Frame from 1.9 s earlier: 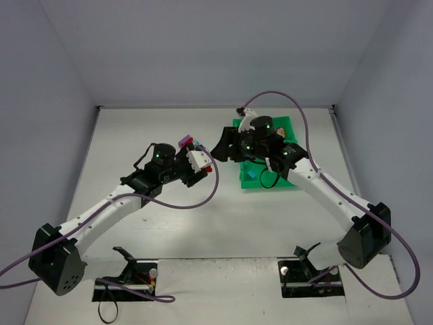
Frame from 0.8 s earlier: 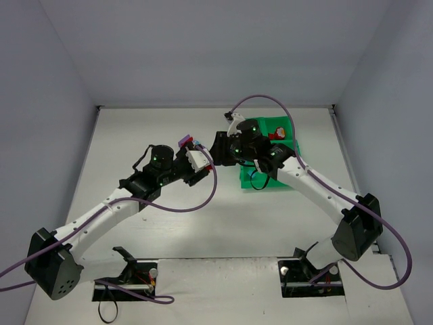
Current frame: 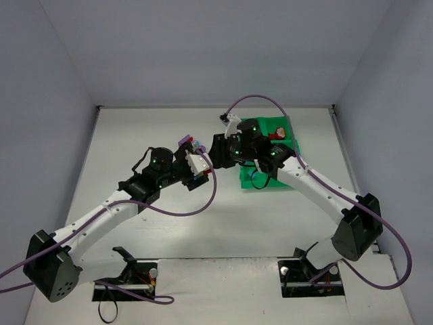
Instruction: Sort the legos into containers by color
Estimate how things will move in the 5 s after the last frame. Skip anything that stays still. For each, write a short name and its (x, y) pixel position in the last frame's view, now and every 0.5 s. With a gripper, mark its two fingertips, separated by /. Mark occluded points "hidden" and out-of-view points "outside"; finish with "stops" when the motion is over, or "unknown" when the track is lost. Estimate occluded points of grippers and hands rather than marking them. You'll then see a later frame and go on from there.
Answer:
large red brick: (208, 165) (208, 166) (208, 166) (208, 165) (211, 162) (230, 146) (275, 124) (279, 131) (277, 133) stops
smooth yellow-green brick: (200, 172) (200, 173) (200, 173) (200, 171) hidden (195, 166) (190, 161) (181, 157) (181, 160) hidden hidden
robot's left gripper: (197, 153)/(207, 173) (195, 156)/(205, 176) (197, 156)/(206, 175) (198, 158)/(205, 174) (199, 156)/(206, 172) (192, 160)/(200, 174) (185, 154)/(197, 166) (176, 153)/(190, 162) (174, 157)/(187, 166) (174, 158)/(188, 167) (176, 160)/(190, 169)
robot's right gripper: (203, 163)/(208, 162) (203, 163)/(209, 162) (202, 164)/(208, 162) (202, 163)/(208, 162) (207, 160)/(212, 159) (228, 144)/(234, 144) (275, 121)/(283, 123) (280, 120)/(287, 121) (278, 124)/(285, 124) stops

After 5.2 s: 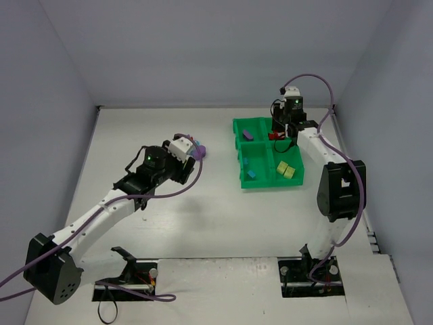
robot's left gripper: (178, 158)/(191, 167) (179, 156)/(192, 165) (179, 156)/(192, 165) (185, 154)/(196, 165) (195, 153)/(203, 168) (193, 152)/(201, 168) (193, 152)/(201, 168) (194, 151)/(202, 167) (192, 150)/(201, 168) (187, 150)/(197, 170) (188, 153)/(196, 169)
robot's right gripper: (275, 124)/(282, 124) (273, 123)/(280, 122) (269, 126)/(282, 125) (250, 117)/(266, 116) (199, 159)/(212, 155) (194, 162)/(205, 158) (194, 163)/(202, 160) (193, 164)/(201, 161) stops

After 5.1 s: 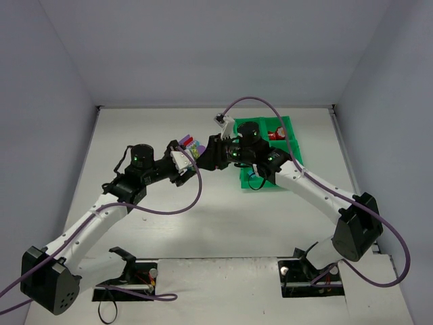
smooth yellow-green brick: (198, 164) (198, 164) (199, 165) (200, 165) (200, 164) (201, 164) (204, 164) (220, 156) (260, 159) (283, 164) (283, 165)
robot's left gripper: (189, 153)/(196, 169) (190, 154)/(197, 170) (191, 154)/(198, 171) (188, 154)/(197, 173) (189, 152)/(197, 172) (191, 155)/(199, 171) (193, 155)/(201, 171) (188, 155)/(197, 169) (188, 158)/(196, 172) (189, 162)/(196, 177) (194, 159)/(201, 175)
robot's right gripper: (194, 164)/(199, 162) (195, 165)/(200, 163) (197, 166)/(201, 164) (196, 165)/(201, 164) (196, 165)/(200, 163) (197, 164)/(201, 163) (201, 163)/(205, 162) (215, 155)/(220, 154) (282, 154)/(290, 157) (275, 149)/(291, 155) (216, 146)/(229, 143)

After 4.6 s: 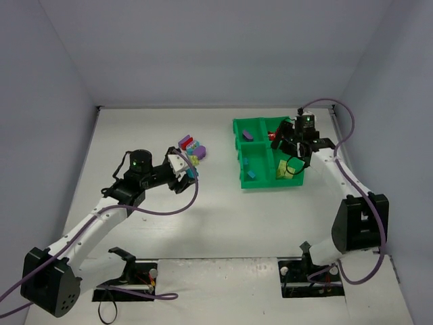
studded yellow-green brick: (194, 160) (198, 156) (199, 157) (201, 155) (224, 146) (282, 146) (280, 164) (279, 176) stops
long blue brick: (191, 173) (196, 169) (196, 169) (195, 169) (194, 171) (195, 169) (209, 155) (217, 146) hidden hidden (258, 165)
robot's left gripper: (189, 162)/(196, 177) (194, 158)/(201, 174) (195, 158)/(202, 174) (194, 158)/(201, 173) (190, 164)/(198, 178) (190, 164)/(199, 178) (194, 158)/(203, 171) (230, 148)/(236, 160) (246, 154)/(252, 165) (242, 146)/(252, 160) (224, 136)/(238, 146)
robot's right gripper: (271, 144)/(286, 150) (213, 146)/(225, 144) (195, 155)/(205, 152) (195, 155)/(199, 154) (218, 141)/(223, 140) (285, 144)/(293, 147) (282, 147)/(299, 155) (289, 136)/(307, 144) (291, 151)/(309, 159) (289, 153)/(308, 162) (287, 154)/(306, 162)

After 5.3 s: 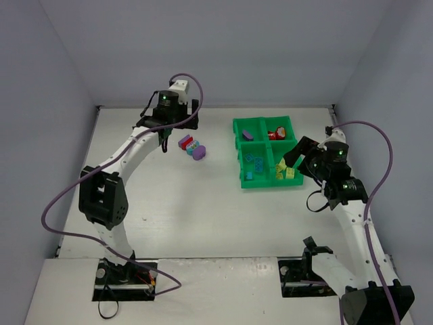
round purple piece: (199, 152) (199, 152) (199, 152) (199, 152) (198, 153) (198, 151) (201, 145) (207, 147) (209, 148) (211, 155) (220, 162)
rounded teal piece: (193, 147) (193, 147) (193, 147) (193, 147) (192, 148) (192, 145) (196, 138) (204, 139) (206, 139) stops
thin red brick: (187, 143) (187, 143) (187, 143) (187, 143) hidden hidden hidden hidden (204, 129) stops
purple brick: (184, 141) (184, 141) hidden hidden hidden hidden hidden (200, 125) (202, 125) stops
robot's left gripper: (179, 119)/(200, 122) (176, 139)/(193, 134) (180, 150)/(194, 140) (184, 152)/(197, 142) (186, 153)/(197, 144) (185, 157)/(195, 149) (192, 139)/(202, 130) (200, 140)/(210, 132) (202, 141)/(211, 133) (203, 145)/(212, 138) (203, 141)/(212, 133)
robot's right gripper: (285, 155)/(304, 163) (284, 157)/(303, 165) (283, 159)/(302, 166) (281, 160)/(299, 167) (279, 161)/(297, 168) (269, 162)/(286, 167) (226, 151)/(242, 150) (209, 146)/(224, 145) (210, 144)/(218, 144) (212, 150)/(218, 150) (218, 163)/(224, 162)

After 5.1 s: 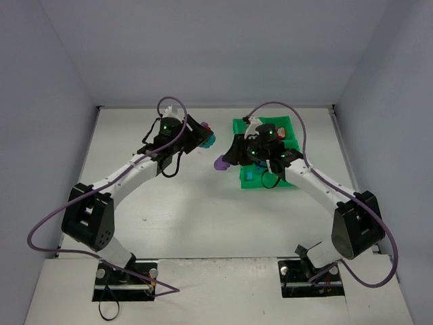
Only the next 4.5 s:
round purple piece: (222, 163) (240, 143) (249, 133) (248, 133) (249, 134) (251, 133) hidden hidden hidden hidden
rounded teal piece: (207, 141) (202, 148) (199, 154) (199, 156) (199, 159) (196, 161) (196, 162) stops
thin red brick: (205, 131) (201, 138) (199, 144) (199, 146) (199, 148) (197, 152) (198, 154) (198, 157) stops
purple brick: (203, 127) (198, 133) (196, 138) (197, 140) (197, 143) (196, 147) (199, 148) stops
robot's left gripper: (203, 141)/(212, 134) (195, 147)/(205, 140) (193, 154)/(204, 148) (194, 155)/(204, 149) (194, 155)/(205, 151) (187, 155)/(200, 159) (187, 151)/(196, 163) (194, 153)/(201, 167) stops
robot's right gripper: (224, 158)/(231, 157) (250, 120)/(257, 121) (250, 127)/(258, 127) (250, 126)/(257, 127) (245, 126)/(259, 127) (238, 121)/(252, 121) (213, 144)/(225, 140) (202, 157)/(213, 152) (201, 156)/(209, 152) (202, 157)/(206, 154)

